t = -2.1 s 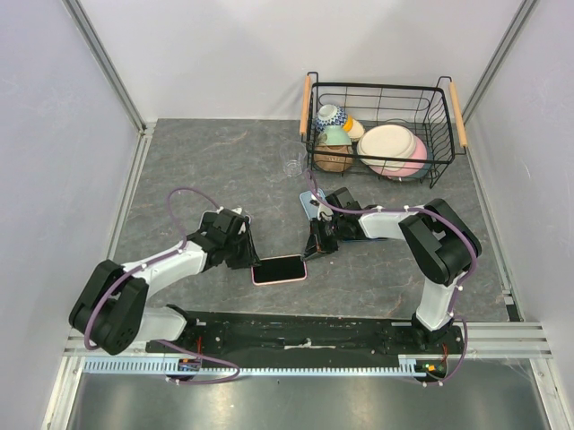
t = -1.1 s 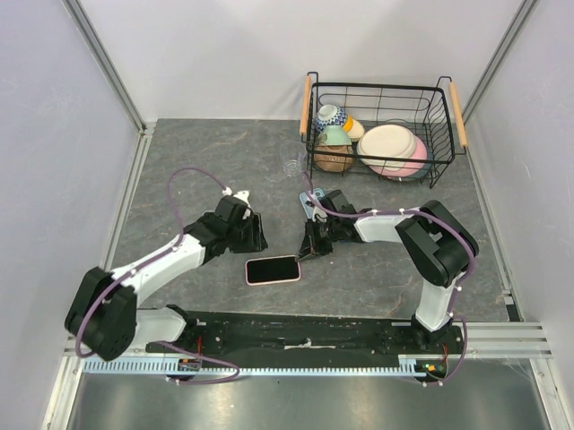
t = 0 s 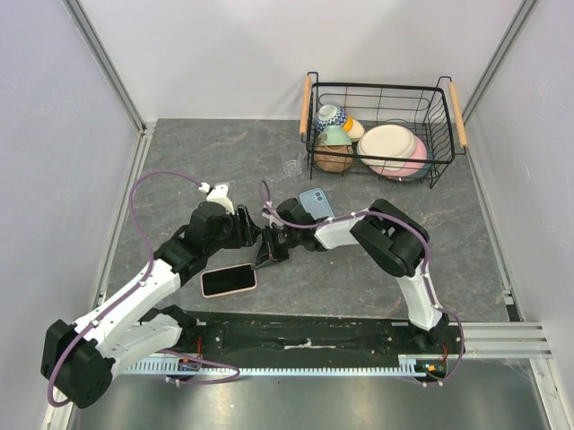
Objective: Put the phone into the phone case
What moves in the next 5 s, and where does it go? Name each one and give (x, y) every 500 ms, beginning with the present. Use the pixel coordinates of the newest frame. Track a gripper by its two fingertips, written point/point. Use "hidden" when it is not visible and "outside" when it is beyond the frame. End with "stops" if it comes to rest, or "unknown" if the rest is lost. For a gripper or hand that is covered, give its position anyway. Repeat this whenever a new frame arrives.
light blue phone case: (319, 213) (319, 213) (318, 211) (316, 211) (311, 213) (303, 245) (302, 249) (302, 249) (300, 248) (300, 249) (301, 252)
robot's left gripper: (242, 230)/(259, 229) (243, 232)/(260, 231) (246, 234)/(263, 233) (247, 239)/(264, 239) (246, 239)/(263, 238) (242, 239)/(258, 237) (259, 241)/(272, 241) (269, 243)/(279, 242) (274, 239)/(285, 239) (275, 242)/(283, 242) (274, 264)/(285, 264)
robot's right gripper: (254, 267)/(254, 267) (254, 253)/(268, 252) (296, 221)/(314, 217) (307, 220)/(313, 218) (305, 221)/(305, 221) (300, 262)/(301, 261) (287, 248)/(301, 239) (319, 259)/(335, 259) (313, 263)/(328, 265) (308, 256)/(321, 259) (311, 251)/(332, 254)

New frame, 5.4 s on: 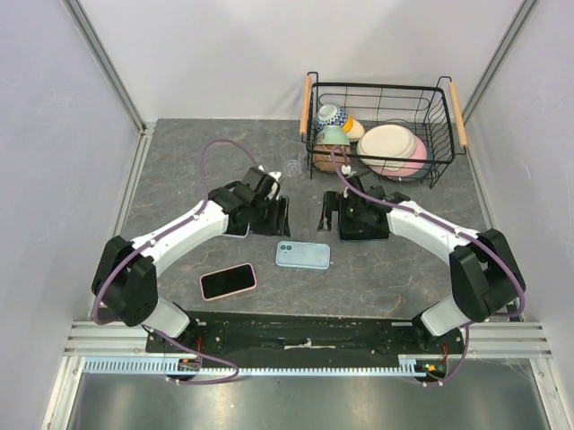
dark blue phone with black screen: (363, 229) (363, 229) (363, 229) (363, 229) (361, 230) (349, 236) (347, 237) (347, 237) (344, 235) (339, 230) (336, 225)
robot's left gripper: (273, 234)/(289, 235) (306, 210)/(321, 212) (316, 220)/(327, 218) (315, 231)/(325, 227) (319, 232)/(328, 228) (322, 234)/(330, 230) (317, 238)/(326, 234) (322, 249)/(331, 245) (326, 243)/(334, 238) (328, 231)/(331, 229) (331, 226)/(332, 225)
robot's right gripper: (320, 228)/(345, 230) (352, 204)/(378, 210) (383, 208)/(407, 219) (373, 212)/(394, 224) (365, 210)/(383, 222) (349, 214)/(367, 224) (348, 214)/(367, 224) (348, 215)/(367, 224) (349, 216)/(366, 224) (347, 219)/(363, 228) (346, 219)/(363, 228)

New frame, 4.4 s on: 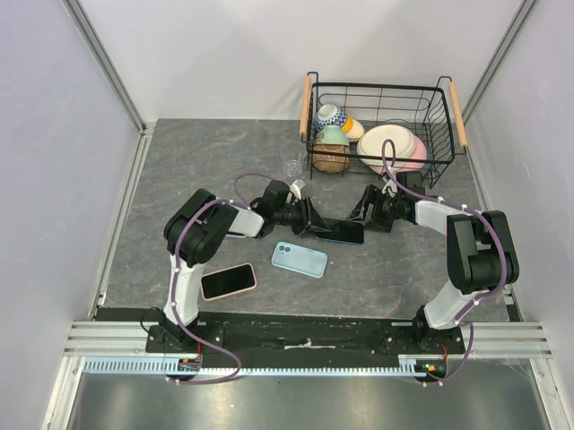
dark blue phone with black screen: (339, 230) (339, 227) (318, 215) (302, 200) (286, 185) (282, 182) (282, 186) (280, 188) (279, 189) (279, 196) (281, 206)
robot's left gripper: (327, 232)/(331, 229) (331, 226)/(332, 226) (312, 215)/(313, 215) (276, 191)/(277, 190) (268, 183)/(268, 182) (270, 182)/(270, 182) (270, 184)/(270, 185) (269, 186)/(269, 186) (270, 187)/(268, 189) (270, 180)/(274, 180) (251, 179)/(264, 177)
robot's right gripper: (347, 219)/(363, 228) (346, 219)/(363, 228) (348, 228)/(366, 238) (345, 215)/(365, 222) (331, 192)/(347, 195) (313, 185)/(318, 183) (307, 190)/(308, 188) (300, 193)/(300, 193) (299, 195)/(299, 195) (299, 203)/(299, 203) (300, 211)/(300, 211)

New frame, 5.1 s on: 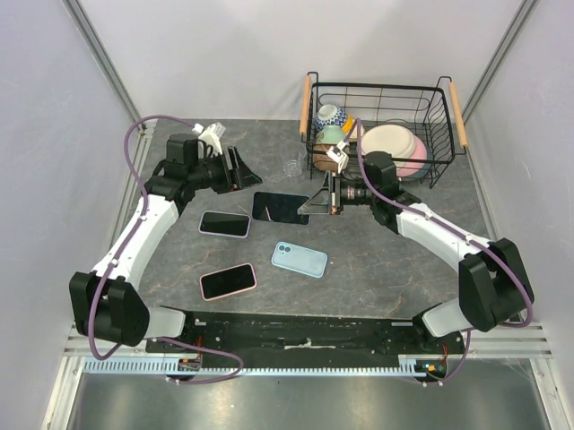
light blue phone case: (300, 260) (300, 260) (300, 260) (300, 260) (300, 260) (300, 260) (299, 260) (295, 258) (290, 254) (285, 251) (285, 251)
dark blue phone with black screen: (282, 208) (284, 222) (292, 242) (298, 242) (301, 247) (300, 249) (297, 253) (293, 253) (288, 251) (284, 248) (284, 248)
robot's left gripper: (247, 183)/(261, 180) (251, 204)/(269, 203) (268, 215)/(284, 215) (270, 211)/(286, 212) (269, 216)/(285, 216) (264, 230)/(280, 230) (263, 235)/(279, 235) (263, 239)/(279, 239) (264, 241)/(279, 241) (264, 233)/(280, 233) (269, 231)/(278, 231)
robot's right gripper: (299, 211)/(299, 211) (301, 223)/(301, 223) (308, 243)/(308, 243) (312, 243)/(312, 243) (315, 250)/(315, 250) (315, 251)/(315, 251) (311, 256)/(311, 256) (310, 257)/(310, 257) (303, 251)/(303, 251) stops

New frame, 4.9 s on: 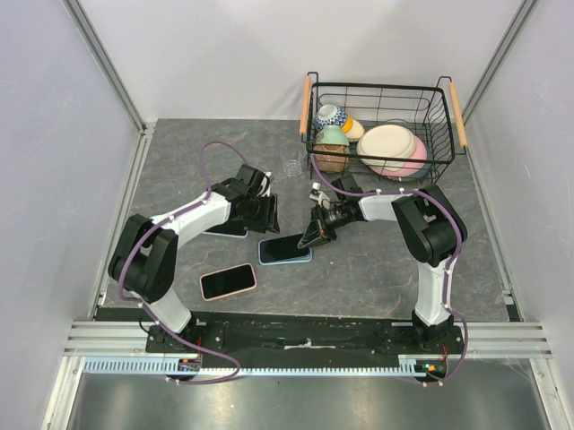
robot's left gripper: (266, 231)/(278, 231) (279, 234)/(279, 234) (285, 237)/(285, 237) (287, 248)/(287, 248) (288, 250)/(288, 250) stops
robot's right gripper: (301, 248)/(301, 248) (302, 249)/(302, 249) (297, 252)/(300, 252) (295, 253)/(301, 253) (293, 254)/(303, 254) (293, 254)/(308, 251) (291, 253)/(307, 250) (309, 241)/(328, 237) (309, 233)/(321, 236) (307, 250)/(313, 254) (307, 256)/(309, 257)

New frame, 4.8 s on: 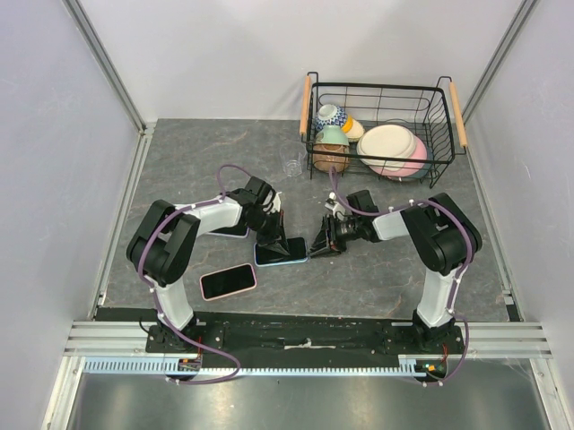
robot's left gripper: (289, 253)/(289, 253) (294, 255)/(294, 255) (296, 256)/(296, 256) (297, 256)/(297, 256) (293, 254)/(293, 254) (292, 249)/(292, 249) (294, 246)/(294, 246) (293, 245)/(293, 245) (294, 243)/(294, 243) (297, 242)/(297, 242) (298, 241)/(298, 241)
robot's right gripper: (308, 254)/(311, 255) (307, 256)/(309, 257) (306, 257)/(308, 257) (302, 251)/(311, 250) (308, 237)/(317, 240) (307, 239)/(311, 242) (307, 238)/(310, 240) (306, 239)/(309, 240) (304, 239)/(308, 240) stops

